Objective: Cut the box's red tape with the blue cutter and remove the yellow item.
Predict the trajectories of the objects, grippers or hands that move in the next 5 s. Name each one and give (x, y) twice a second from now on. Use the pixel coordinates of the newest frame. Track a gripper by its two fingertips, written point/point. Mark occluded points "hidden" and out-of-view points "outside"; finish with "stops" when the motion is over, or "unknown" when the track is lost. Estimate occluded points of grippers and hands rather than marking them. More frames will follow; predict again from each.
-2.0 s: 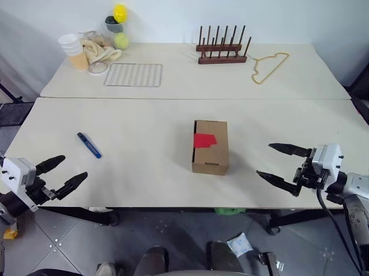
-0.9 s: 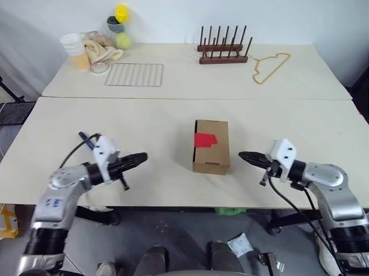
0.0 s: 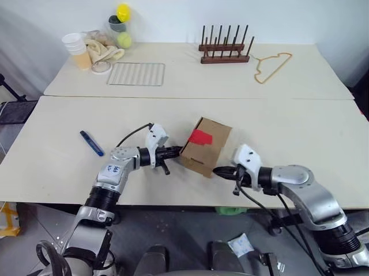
left gripper: (185, 148)/(185, 151) (153, 122)/(153, 125) (180, 163)/(180, 165) (169, 144)/(169, 146) (157, 138)/(159, 142) (123, 141)/(131, 148) (89, 143)/(102, 154) (42, 159)/(66, 167) (63, 156)/(82, 157) (84, 153)/(98, 147) (92, 151)/(103, 145)
right gripper: (213, 170)/(213, 172) (213, 168)/(213, 171) (240, 144)/(240, 146) (239, 160)/(239, 162) (246, 159)/(245, 162) (250, 144)/(247, 155) (254, 128)/(248, 147) (248, 127)/(242, 157) (243, 128)/(238, 160) (238, 130)/(234, 163) (237, 132)/(232, 164)

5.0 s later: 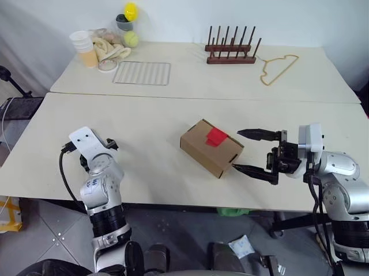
blue cutter: hidden hidden (99, 141) (168, 156) (194, 177) (197, 180) (199, 183) (201, 185) (201, 185) (201, 185) (198, 188)
left gripper: (92, 151)/(103, 145) (97, 149)/(101, 147) (97, 147)/(101, 147) (159, 157)/(159, 162) (186, 172)/(184, 178) (187, 176)/(186, 181) (188, 179)/(187, 184) (189, 181)/(188, 186) stops
right gripper: (237, 132)/(232, 164) (239, 132)/(232, 164) (240, 131)/(233, 164) (262, 128)/(252, 161) (242, 167)/(238, 202) (231, 173)/(229, 196) (220, 178)/(220, 190) (209, 182)/(210, 186) (197, 189)/(196, 191) (205, 183)/(205, 186) (209, 175)/(208, 181)

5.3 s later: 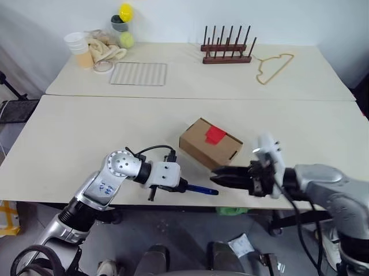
blue cutter: (197, 189) (207, 182) (215, 178) (217, 177) (217, 177) (217, 177) (215, 181) (241, 163) (275, 130) (258, 115) (235, 116)
left gripper: (188, 185)/(186, 190) (198, 177)/(197, 182) (206, 173)/(205, 178) (208, 172)/(207, 178) (208, 172)/(206, 178) (208, 172)/(206, 178) (204, 153)/(204, 167) (179, 145)/(179, 154) (187, 134)/(187, 137) (206, 131)/(206, 133) (207, 136)/(207, 139)
right gripper: (212, 171)/(210, 178) (216, 171)/(215, 178) (212, 177)/(211, 180) (208, 176)/(208, 179) (209, 175)/(209, 178) (208, 175)/(208, 178) (215, 179)/(215, 182) (248, 163)/(248, 167) (285, 132)/(284, 135) (265, 116)/(265, 119) (239, 115)/(239, 119)

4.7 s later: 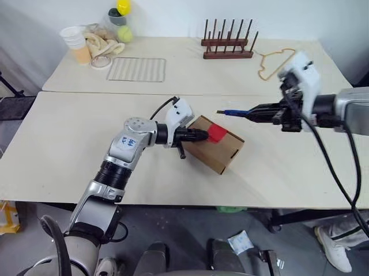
cardboard box with red tape: (214, 147) (214, 147) (213, 147) (212, 147) (212, 147) (213, 149) (215, 151) (217, 151) (213, 151) (209, 151) (207, 151)
blue cutter: (240, 114) (232, 118) (230, 123) (230, 124) (229, 124) (232, 127) (236, 130) (247, 134) (266, 130) (286, 125) (288, 132)
left gripper: (208, 134)/(208, 137) (207, 137)/(207, 140) (206, 137)/(206, 140) (206, 138)/(206, 141) (205, 138)/(205, 141) (206, 140)/(206, 142) (207, 141)/(207, 144) (207, 142)/(207, 144) (193, 142)/(193, 145) (178, 142)/(178, 145) (168, 153)/(168, 156)
right gripper: (244, 113)/(244, 116) (235, 117)/(235, 120) (234, 122)/(234, 125) (233, 123)/(233, 126) (232, 123)/(232, 127) (235, 126)/(235, 129) (240, 128)/(240, 132) (251, 133)/(251, 136) (271, 130)/(270, 133) (290, 127)/(288, 131) (286, 134)/(285, 137)

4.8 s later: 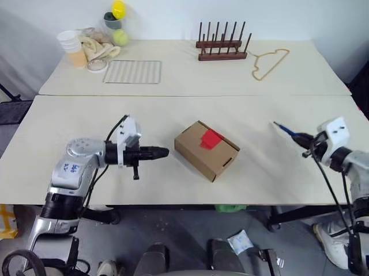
cardboard box with red tape: (207, 151) (207, 151) (207, 151) (203, 155) (199, 159) (201, 159) (204, 159) (204, 159) (204, 159) (210, 160) (210, 160)
blue cutter: (288, 132) hidden hidden (298, 140) (298, 140) (300, 141) stops
left gripper: (169, 151)/(169, 154) (167, 157)/(167, 160) (173, 161)/(173, 164) (179, 160)/(179, 163) (179, 159)/(179, 161) (186, 155)/(186, 158) (194, 151)/(194, 154) stops
right gripper: (293, 134)/(291, 137) (275, 133)/(275, 136) (250, 137)/(250, 139) (230, 154)/(230, 158) (222, 169)/(221, 173) (224, 160)/(216, 167) (226, 151)/(212, 161) (228, 148)/(213, 159) (235, 148)/(220, 155) (243, 151)/(227, 163) (239, 152)/(229, 160)

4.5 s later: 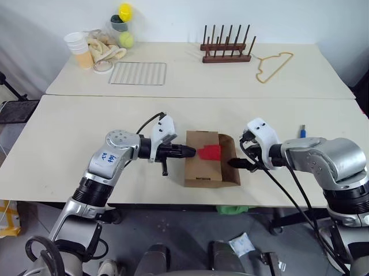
cardboard box with red tape: (210, 160) (210, 160) (210, 160) (210, 160) (210, 160) (210, 159) (220, 156) (237, 147) (240, 146) (234, 150) (231, 152)
left gripper: (196, 151)/(196, 154) (196, 151)/(196, 154) (196, 151)/(196, 154) (196, 151)/(196, 154) (196, 151)/(196, 154) (196, 151)/(196, 154) (206, 152)/(206, 155) (216, 151)/(216, 154) (212, 156)/(212, 159) (201, 158)/(201, 161) (190, 156)/(190, 159)
right gripper: (243, 151)/(227, 163) (239, 152)/(229, 160) (235, 152)/(230, 157) (230, 155)/(230, 157) (222, 161)/(222, 164) (219, 159)/(219, 162) (230, 153)/(230, 156) (247, 137)/(246, 140) (252, 131)/(250, 134) (246, 131)/(245, 135) (244, 131)/(242, 135)

